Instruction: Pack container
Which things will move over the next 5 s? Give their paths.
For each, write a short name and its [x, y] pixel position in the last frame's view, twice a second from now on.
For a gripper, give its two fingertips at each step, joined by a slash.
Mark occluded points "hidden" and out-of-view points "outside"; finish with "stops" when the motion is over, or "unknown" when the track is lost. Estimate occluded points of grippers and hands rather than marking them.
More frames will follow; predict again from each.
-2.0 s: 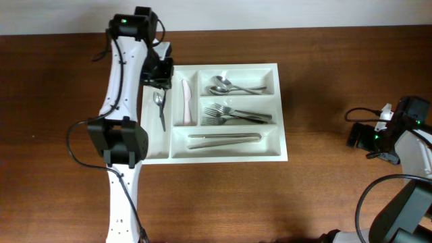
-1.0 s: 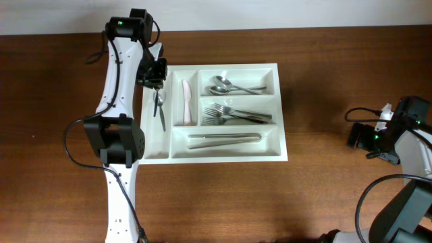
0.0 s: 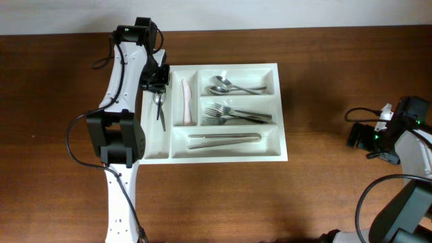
robot's left gripper: [158, 92]/[165, 92] [158, 90]/[166, 90] [156, 89]/[166, 89] [151, 89]/[167, 89] [110, 47]/[137, 46] [72, 30]/[105, 27] [83, 27]/[116, 26] [117, 33]/[164, 41] [118, 33]/[165, 41] [118, 32]/[165, 42] [106, 32]/[157, 50]

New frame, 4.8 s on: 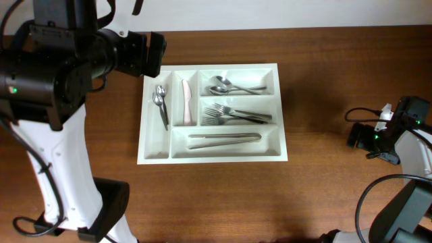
robot's left gripper: [117, 30]/[164, 45] [94, 37]/[148, 56] [95, 94]/[143, 107] [98, 140]/[141, 147] [100, 153]/[140, 156] [104, 155]/[142, 155] stops

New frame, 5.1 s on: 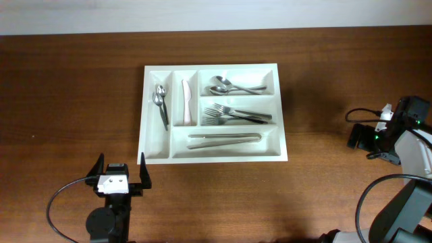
robot's right gripper: [351, 141]/[382, 152] [373, 109]/[411, 119] [369, 76]/[420, 81] [348, 121]/[399, 122] [344, 134]/[395, 133] [337, 139]/[386, 138] [327, 138]/[372, 136] [309, 143]/[348, 139] [303, 150]/[338, 146] stops

